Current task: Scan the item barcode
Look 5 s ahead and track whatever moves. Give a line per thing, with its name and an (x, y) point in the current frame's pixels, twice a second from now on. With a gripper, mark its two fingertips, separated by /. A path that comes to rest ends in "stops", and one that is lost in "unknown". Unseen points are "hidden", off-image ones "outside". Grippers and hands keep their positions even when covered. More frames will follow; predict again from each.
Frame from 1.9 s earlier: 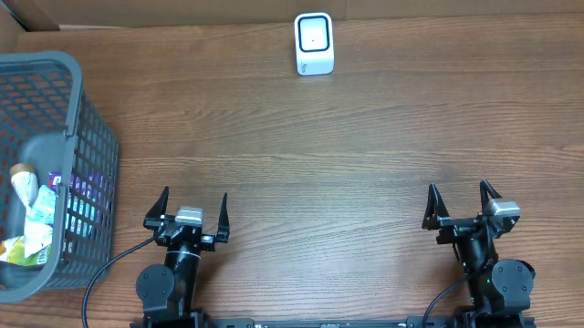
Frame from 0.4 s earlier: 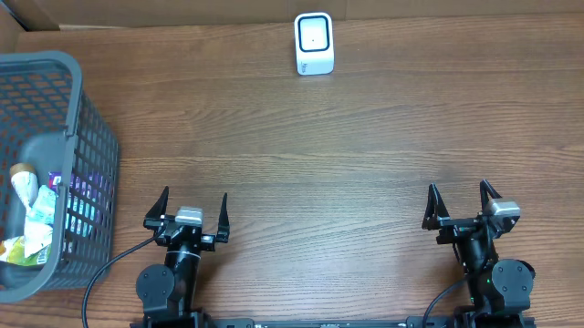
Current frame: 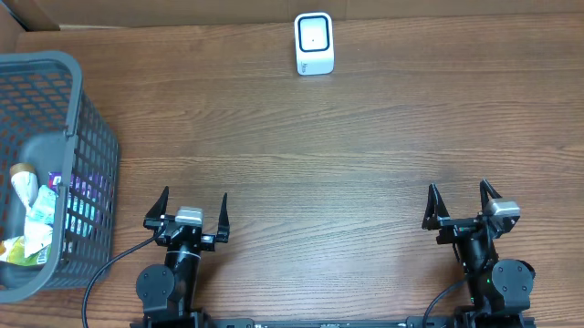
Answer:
robot's left gripper: (170, 188)/(220, 195) (170, 188)/(220, 195) (171, 191)/(220, 195) (163, 181)/(215, 186) (165, 159)/(217, 167) (166, 149)/(218, 157) (159, 144)/(214, 153) (150, 133)/(208, 140) (151, 122)/(207, 128) (129, 111)/(188, 108) (2, 179)/(55, 130)
robot's right gripper: (432, 185)/(480, 182) (432, 185)/(479, 182) (424, 189)/(471, 183) (433, 184)/(483, 177) (428, 180)/(478, 169) (420, 159)/(468, 142) (413, 156)/(457, 141) (410, 155)/(453, 142) (406, 160)/(447, 146) (401, 159)/(440, 146) (397, 156)/(434, 147)

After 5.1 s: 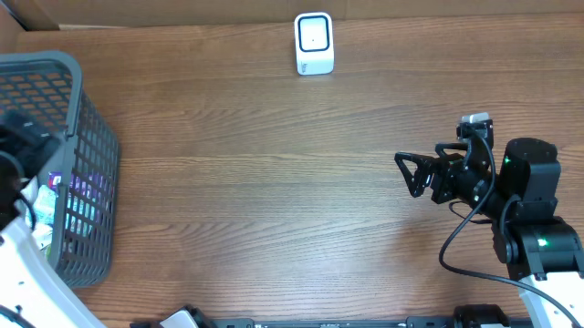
teal snack packet: (57, 211) (57, 211) (57, 211) (58, 211) (45, 176) (58, 80) (173, 123) (289, 167) (312, 176) stops
robot's left gripper: outside/(28, 141) (1, 221)/(26, 171) (51, 231)/(68, 194) (74, 220)/(74, 218) (12, 181)/(13, 179) (116, 73)/(118, 72) (276, 141)/(278, 141) (288, 166)/(326, 167) (213, 96)/(264, 84) outside/(29, 129) (45, 217)/(61, 176)

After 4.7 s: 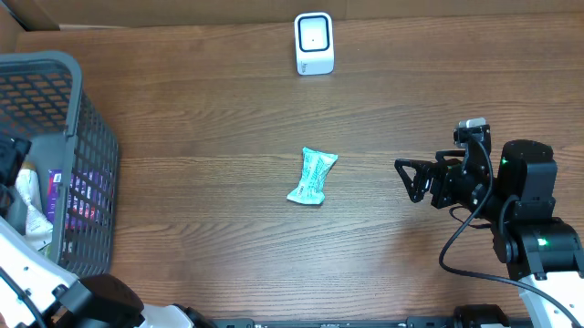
purple packet: (77, 197) (77, 197) (77, 197) (76, 195) (76, 193) (76, 191) (76, 191) (76, 191) (77, 188) (60, 174) (33, 154)
white tube with gold cap: (32, 209) (32, 209) (32, 209) (33, 208) (34, 207) (35, 206) (35, 206) hidden hidden hidden (39, 200)
robot's left gripper: (6, 206)/(26, 156) (64, 223)/(77, 188) (78, 227)/(88, 200) (82, 216)/(84, 209) (62, 195)/(62, 195) outside (47, 194)/(61, 164) (76, 219)/(91, 183) (88, 206)/(93, 195) (87, 199)/(87, 198) (36, 176)/(36, 176)

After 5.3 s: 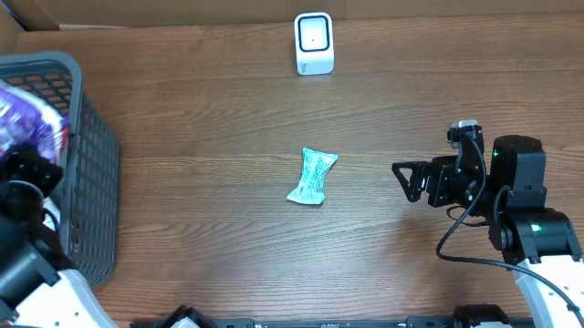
purple packet: (27, 123) (140, 136) (261, 160) (275, 166) stops
robot's left gripper: (28, 151)/(28, 151) (176, 132)/(176, 132) (264, 165)/(264, 165) (247, 180)/(274, 179) (236, 123)/(269, 122) (181, 102)/(223, 95) (36, 161)/(77, 122) (3, 194)/(34, 149) (9, 204)/(36, 163) (12, 213)/(39, 173) (29, 224)/(55, 186)

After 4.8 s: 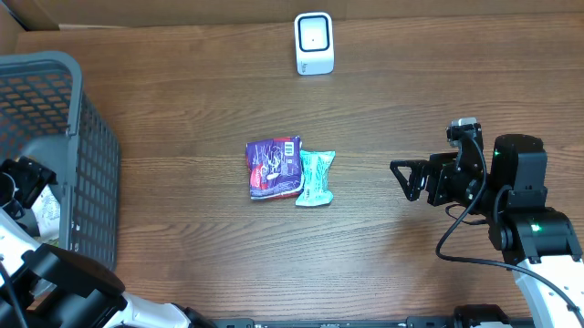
white tube with gold cap: (39, 200) (39, 200) (39, 200) (39, 200) (40, 199) (42, 198) (44, 197) (46, 194) (46, 193) hidden (212, 121)
robot's left gripper: (27, 224)/(53, 185) (31, 225)/(57, 187) (31, 223)/(57, 186) (36, 223)/(62, 190) (36, 226)/(63, 199) (29, 221)/(53, 200) (34, 221)/(63, 200) (56, 215)/(57, 215) (27, 164)/(28, 163) (85, 90)/(85, 90) (232, 168)/(232, 168)

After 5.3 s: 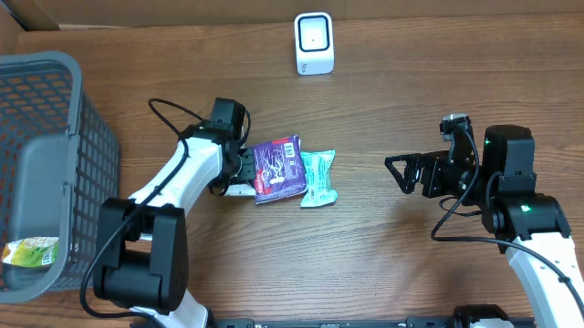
green and yellow pouch: (34, 251) (34, 251) (34, 251) (34, 251) (34, 251) hidden hidden hidden (57, 130) (162, 81) (206, 119)
robot's left gripper: (235, 177)/(242, 176) (216, 155)/(259, 149) (64, 167)/(113, 129) outside/(3, 182) outside/(15, 197) (35, 272)/(50, 225) (56, 265)/(61, 245) (52, 238)/(52, 237) (14, 117)/(15, 116) (191, 106)/(192, 106) (210, 148)/(211, 147)

